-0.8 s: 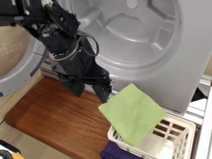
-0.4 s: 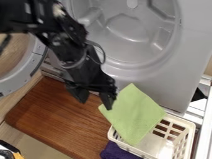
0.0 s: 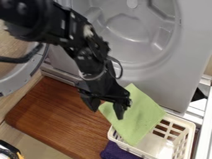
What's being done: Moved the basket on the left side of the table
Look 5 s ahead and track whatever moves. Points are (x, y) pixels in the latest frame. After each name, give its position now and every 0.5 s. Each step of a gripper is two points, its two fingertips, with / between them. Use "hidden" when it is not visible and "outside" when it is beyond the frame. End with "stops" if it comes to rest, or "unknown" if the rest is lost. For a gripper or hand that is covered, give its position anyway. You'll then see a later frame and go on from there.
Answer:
white plastic basket: (153, 136) (153, 136) (153, 136) (156, 137) (161, 138) (155, 134) (143, 125) (108, 112) (87, 99) (84, 102) (83, 105)
light green cloth: (132, 114) (132, 114) (135, 112) (141, 112) (146, 113) (140, 108) (129, 96) (93, 88) (75, 79) (72, 83) (72, 87)
black robot gripper: (94, 112)/(120, 120) (93, 121)/(119, 128) (99, 126)/(124, 134) (111, 126)/(128, 133) (119, 128)/(128, 132) (113, 123)/(122, 127) (96, 115)/(105, 120) (63, 105)/(73, 110) (47, 96)/(56, 101) (45, 99)/(54, 104) (46, 102)/(59, 106)

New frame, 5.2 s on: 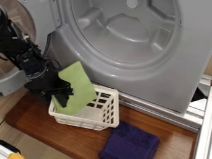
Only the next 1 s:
light green cloth: (74, 89) (74, 93) (73, 97)
black robot gripper: (48, 105)/(64, 108) (53, 96)/(73, 100) (59, 87)/(81, 92)

